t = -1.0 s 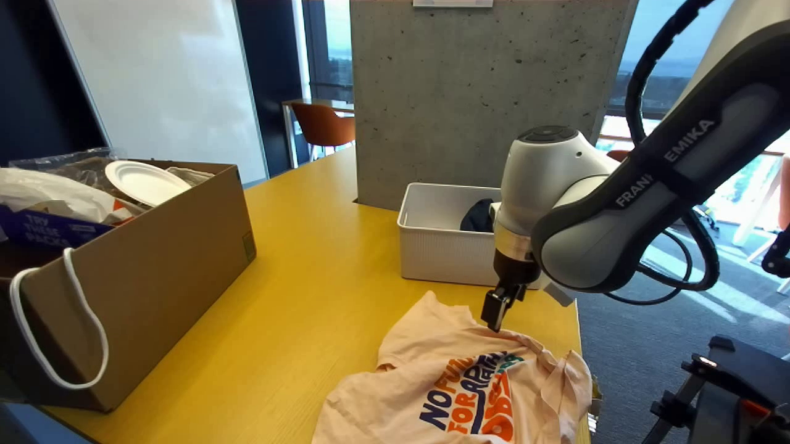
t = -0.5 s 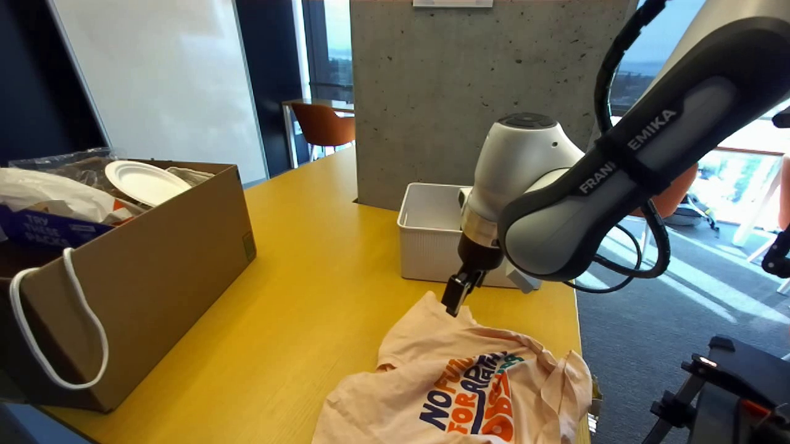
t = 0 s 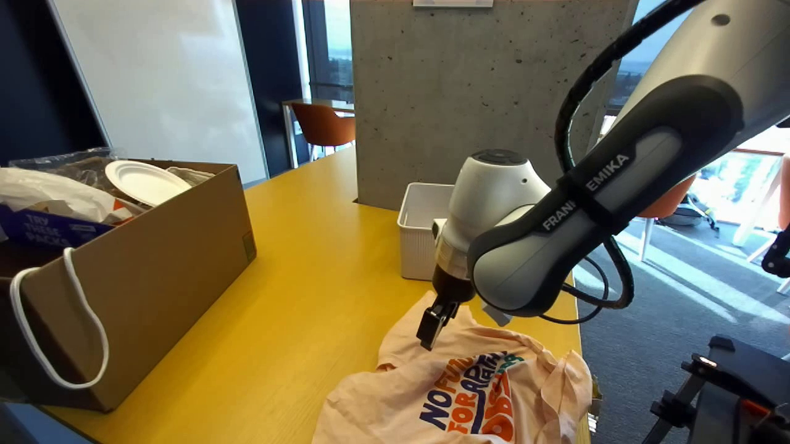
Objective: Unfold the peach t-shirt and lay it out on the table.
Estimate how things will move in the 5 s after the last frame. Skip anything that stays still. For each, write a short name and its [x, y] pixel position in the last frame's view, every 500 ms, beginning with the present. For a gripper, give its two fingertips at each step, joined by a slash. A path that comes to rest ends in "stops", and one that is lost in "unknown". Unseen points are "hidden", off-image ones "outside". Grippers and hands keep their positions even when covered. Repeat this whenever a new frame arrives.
peach printed t-shirt: [454, 391] [454, 391] [454, 391] [454, 391] [455, 388] [456, 381] [453, 375] stops
gripper: [448, 317]/[427, 346] [454, 315]/[434, 341] [439, 323]/[419, 350] [440, 330]/[419, 355] [449, 321]/[428, 343] [463, 305]/[444, 324] [450, 297]/[431, 315] [437, 301]/[418, 321] [439, 308]/[420, 328] [441, 306]/[423, 327] [445, 304]/[427, 325]

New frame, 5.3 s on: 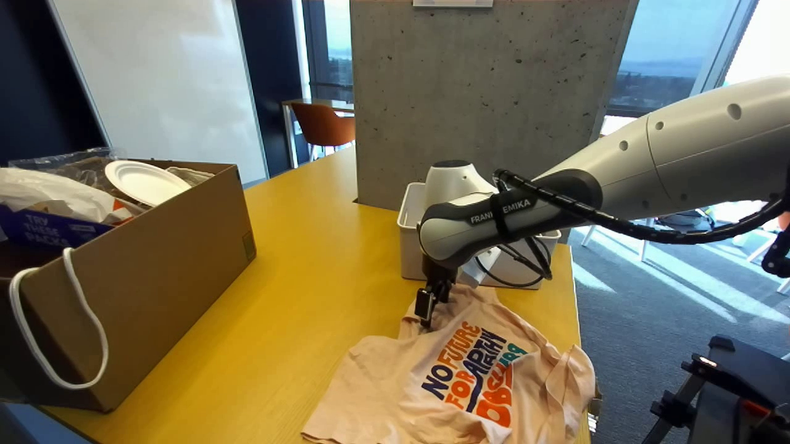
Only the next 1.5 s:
gripper: [443, 303]/[427, 326] [436, 299]/[421, 323] [421, 289]/[406, 314] [397, 304]/[374, 334]

